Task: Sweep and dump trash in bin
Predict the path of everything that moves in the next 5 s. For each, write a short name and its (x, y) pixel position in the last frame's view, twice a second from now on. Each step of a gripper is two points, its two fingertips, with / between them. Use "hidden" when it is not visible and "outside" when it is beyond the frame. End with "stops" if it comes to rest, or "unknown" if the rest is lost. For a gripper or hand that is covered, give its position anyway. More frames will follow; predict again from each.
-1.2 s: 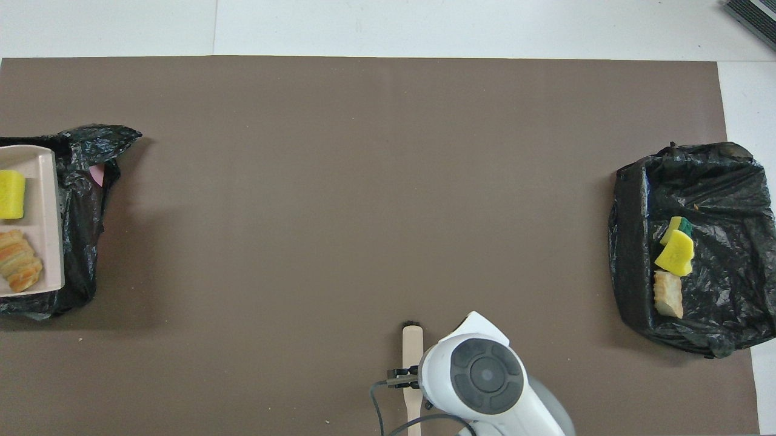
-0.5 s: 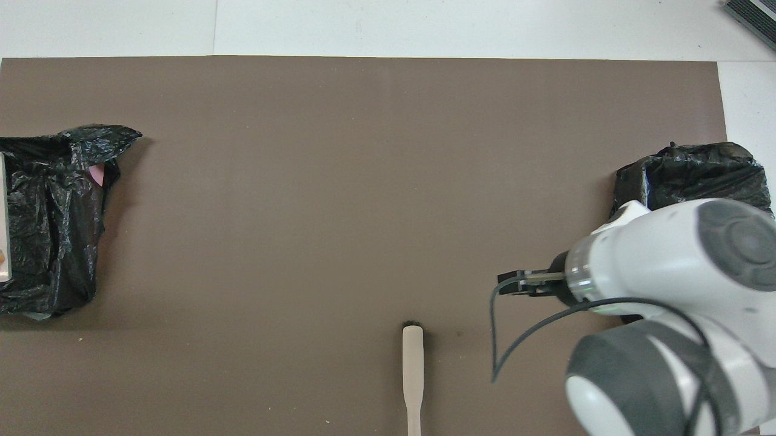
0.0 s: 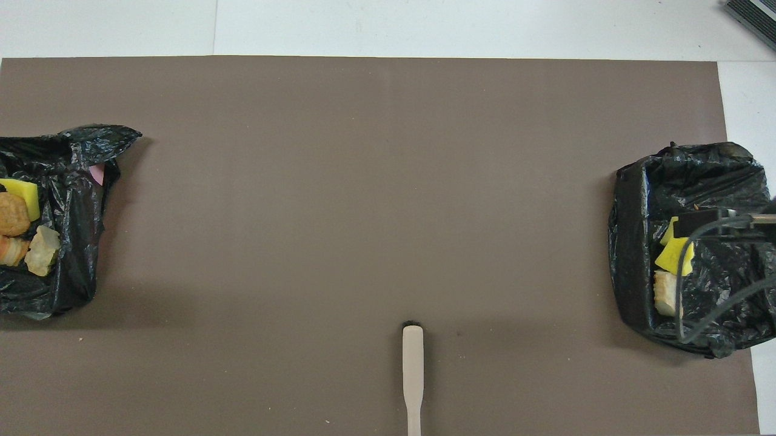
beige dustpan: hidden hidden (13, 182) (80, 150) (188, 149) (290, 169) (373, 191) (388, 200) stops
robot's left gripper: outside outside outside (2, 223)/outside (166, 225)/(146, 220) (306, 239)/(288, 237) (386, 250)/(371, 250) (400, 249)/(372, 250) (344, 186)/(297, 196) (248, 154)/(195, 161) (154, 165)/(95, 165)
robot's right gripper: (748, 232)/(678, 228) outside/(716, 218) outside/(707, 211) outside/(745, 214) outside/(743, 208) outside/(741, 207) outside/(739, 207) outside/(734, 207) outside/(734, 207) outside/(734, 205) outside/(733, 206)

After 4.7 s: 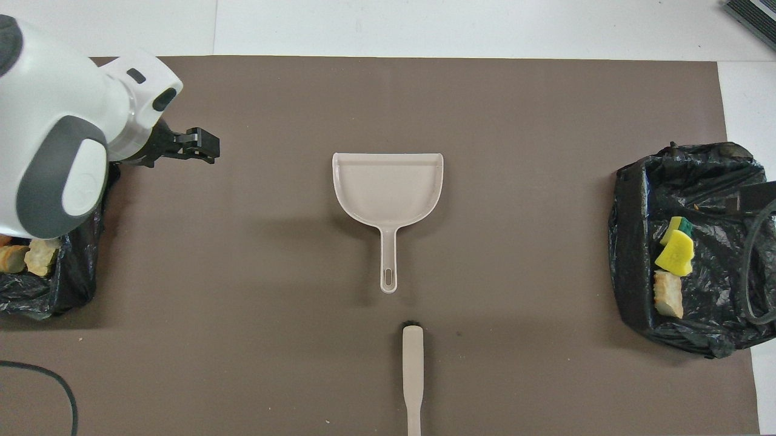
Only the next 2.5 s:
robot's left gripper: (209, 155)/(153, 159) (128, 174)/(67, 172) (102, 203)/(39, 197) (93, 202)/(28, 193) (89, 202)/(24, 193) (86, 206)/(21, 198)

